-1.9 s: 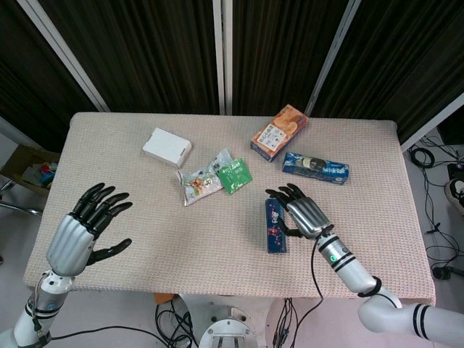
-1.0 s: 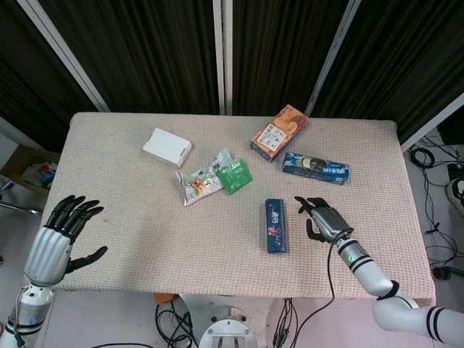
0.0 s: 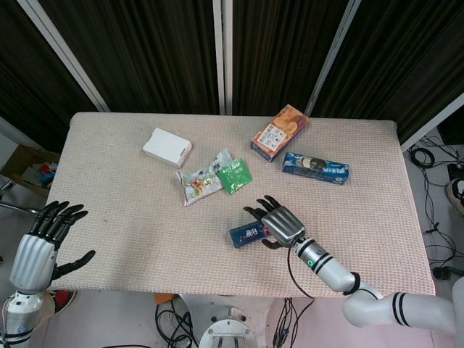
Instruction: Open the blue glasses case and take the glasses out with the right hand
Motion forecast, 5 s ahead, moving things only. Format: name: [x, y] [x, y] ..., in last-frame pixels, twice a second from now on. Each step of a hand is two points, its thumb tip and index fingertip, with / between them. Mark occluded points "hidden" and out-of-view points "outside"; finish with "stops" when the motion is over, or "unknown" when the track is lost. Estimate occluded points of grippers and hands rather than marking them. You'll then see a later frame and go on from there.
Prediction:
blue glasses case: [255, 231] [255, 231] [255, 231] [253, 225] [252, 220] [252, 219] [255, 222] [255, 230] [254, 231] [272, 233] [279, 236]
wire-framed glasses: hidden hidden hidden [257, 228] [257, 228] [257, 228] [259, 232] [252, 239] hidden [265, 231] [269, 227]
left robot hand: [94, 252]/[88, 212] [94, 253]/[87, 213] [93, 253]/[85, 213] [93, 254]/[86, 214] [94, 254]/[86, 214] [96, 255]/[89, 215] [94, 256]/[87, 216] [91, 257]/[83, 217] [88, 260]/[78, 220] [89, 259]/[80, 219] [94, 257]/[86, 217]
right robot hand: [262, 241]/[244, 208] [271, 236]/[256, 215] [270, 232]/[258, 216] [260, 214]/[248, 197] [272, 218]/[261, 207] [288, 225]/[277, 219] [287, 236]/[276, 230] [257, 245]/[250, 240] [231, 246]/[223, 241] [252, 219]/[245, 211] [281, 213]/[273, 201]

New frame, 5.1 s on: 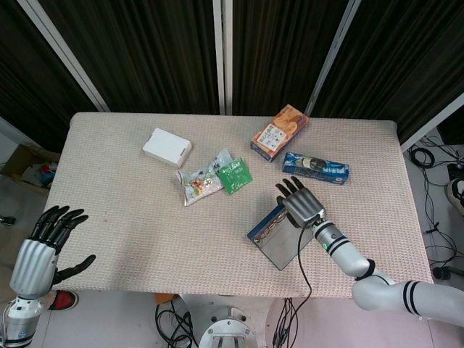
blue glasses case: [280, 236] [280, 236] [280, 236] [280, 236] [278, 233] [271, 217] [263, 202] stops
wire-framed glasses: [270, 226] [270, 226] [270, 226] [270, 226] [269, 223] [264, 208] [261, 199] [269, 220] stops
right robot hand: [286, 214]/[278, 201] [274, 223]/[264, 209] [273, 221]/[265, 210] [274, 222]/[265, 211] [272, 217]/[265, 208] [268, 202]/[262, 189] [263, 190]/[257, 175] [261, 189]/[255, 172] [263, 196]/[253, 167] [271, 220]/[264, 206] [271, 221]/[267, 212]

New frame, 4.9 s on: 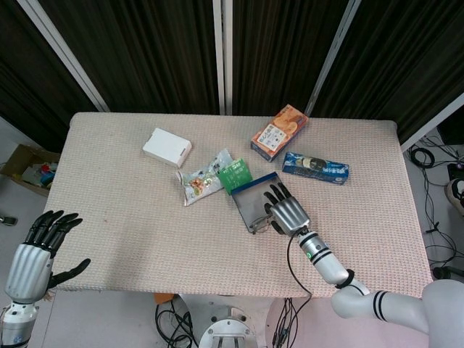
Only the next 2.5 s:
wire-framed glasses: [269, 220] [269, 220] [267, 219] [236, 239] [219, 246] [219, 246]
left robot hand: [89, 260]/[82, 220] [88, 260]/[80, 220] [87, 260]/[78, 220] [87, 262]/[78, 221] [86, 262]/[77, 221] [72, 253]/[65, 212]
right robot hand: [272, 222]/[267, 212] [270, 220]/[267, 212] [268, 220]/[266, 214] [236, 240]/[231, 231] [220, 242]/[197, 222] [339, 204]/[335, 168]

